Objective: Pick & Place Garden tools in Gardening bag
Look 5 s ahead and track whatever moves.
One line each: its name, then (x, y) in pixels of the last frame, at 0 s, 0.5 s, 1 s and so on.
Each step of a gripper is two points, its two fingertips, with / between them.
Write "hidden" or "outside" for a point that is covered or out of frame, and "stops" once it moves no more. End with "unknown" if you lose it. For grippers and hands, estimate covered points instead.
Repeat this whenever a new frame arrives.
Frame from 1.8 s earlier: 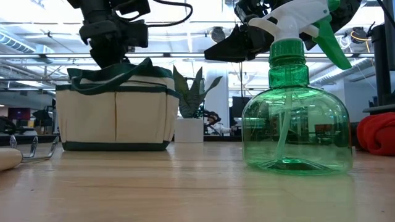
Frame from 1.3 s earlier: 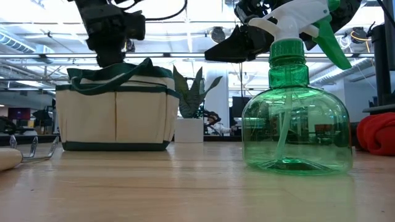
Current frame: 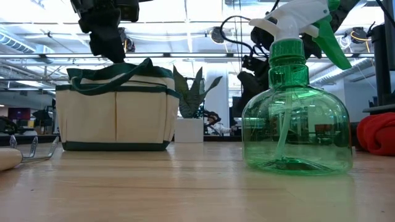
robot's right gripper: (239, 109)/(247, 109) (263, 121)/(272, 119) (287, 128)/(297, 125) (306, 128)/(317, 124) (310, 129)/(323, 125) (313, 138)/(327, 135) (314, 138)/(324, 136) (317, 138)/(320, 137) (310, 137)/(313, 136) (308, 138)/(311, 137) (285, 122)/(289, 122)

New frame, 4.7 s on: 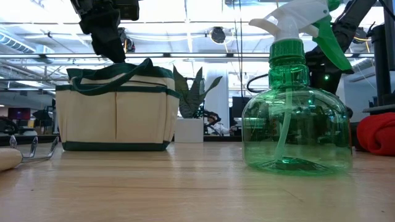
green-handled pruning shears: hidden hidden hidden (246, 99) (236, 93) (227, 79) (219, 55) (218, 44) (218, 35) (215, 22) (210, 13)
robot's left gripper: (125, 66)/(124, 60) (123, 66)/(122, 58) (123, 64)/(121, 57) (123, 63)/(121, 57) (123, 63)/(121, 57) (123, 63)/(121, 57) (124, 63)/(122, 57) (127, 61)/(124, 55) (131, 58)/(129, 52) (134, 58)/(132, 54) (156, 40)/(155, 37)
robot's right gripper: (304, 136)/(307, 135) (277, 114)/(280, 113) (260, 104)/(262, 104) (250, 97)/(251, 97) (244, 90)/(245, 91) (238, 77)/(238, 79) (231, 56)/(231, 58) (227, 43)/(227, 45) (226, 35)/(226, 37) (219, 31)/(219, 34) (219, 18)/(218, 22)

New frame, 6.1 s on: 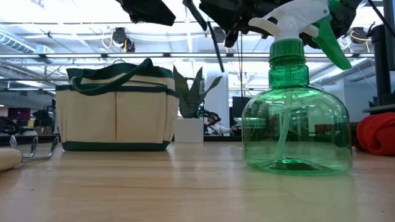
green-handled pruning shears: (194, 6) (196, 4) (197, 2) (202, 0) (202, 0) (202, 1) (197, 6) (184, 10) (166, 13) (152, 23) (141, 37)
robot's left gripper: (173, 23)/(174, 19) (187, 21)/(187, 17) (196, 13)/(195, 7) outside outside outside (209, 5)/(209, 2) (198, 34)/(198, 33) (184, 28)/(185, 27) (157, 35)/(157, 34) (136, 55)/(136, 54)
robot's right gripper: (201, 0)/(200, 4) outside/(200, 1) outside outside outside outside outside stops

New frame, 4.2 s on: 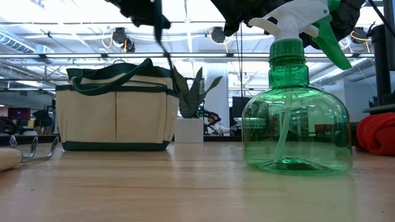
green-handled pruning shears: (158, 15) (148, 29) (137, 43) (127, 57) hidden hidden hidden hidden hidden hidden hidden
robot's left gripper: (170, 26)/(170, 24) (148, 44)/(148, 44) (136, 59)/(135, 59) (129, 84)/(128, 83) (116, 107)/(114, 107) (111, 122)/(108, 122) (109, 129)/(104, 130) (111, 129)/(105, 130) (109, 129)/(104, 130) (113, 112)/(109, 112) (122, 76)/(118, 73)
robot's right gripper: outside outside outside outside outside outside outside outside/(204, 4) (211, 3)/(202, 17) (214, 27)/(206, 41) (219, 25)/(209, 39)

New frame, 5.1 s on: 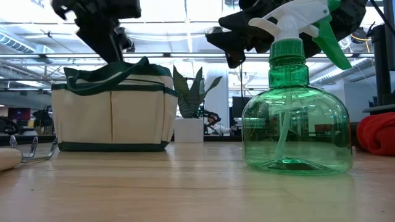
wooden-handled hand rake: (20, 155) (20, 155) (20, 155) (20, 155) (20, 155) (20, 155) (20, 155) (19, 155) (17, 156) (11, 159) (37, 140)
robot's left gripper: (122, 71)/(118, 68) (110, 47)/(102, 42) (84, 36)/(70, 30) (82, 44)/(63, 38) (78, 73)/(43, 69) (51, 128)/outside (32, 162)/outside (37, 159)/outside (41, 159)/outside (33, 178)/outside (28, 172)/(3, 176)
robot's right gripper: (220, 25)/(209, 40) (220, 24)/(209, 39) (220, 24)/(209, 39) (221, 25)/(209, 40) (221, 25)/(210, 40) (221, 28)/(210, 42) (222, 32)/(211, 46) (223, 36)/(212, 49) (223, 35)/(212, 49) (225, 39)/(214, 53) (225, 40)/(214, 53)

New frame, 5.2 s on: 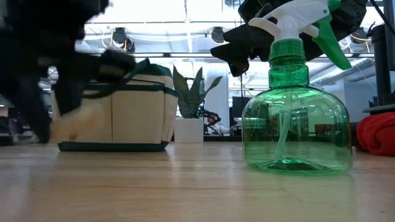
wooden-handled hand rake: (57, 127) (100, 48) (115, 24) (130, 25) (143, 39) (136, 55) (128, 71) hidden hidden hidden hidden
cream and green gardening bag: (114, 107) (114, 107) (114, 107) (114, 107) (114, 107) (114, 107) (114, 107) (114, 107) (110, 107) (105, 106) (102, 107)
robot's left gripper: (64, 141)/(46, 143) (107, 58)/(95, 57) (129, 25)/(121, 22) (143, 25)/(136, 24) (153, 41)/(149, 41) (155, 52)/(151, 52) (134, 76)/(131, 76) (130, 81)/(127, 81) (117, 104)/(114, 104) (113, 115)/(109, 115) (109, 121)/(104, 121)

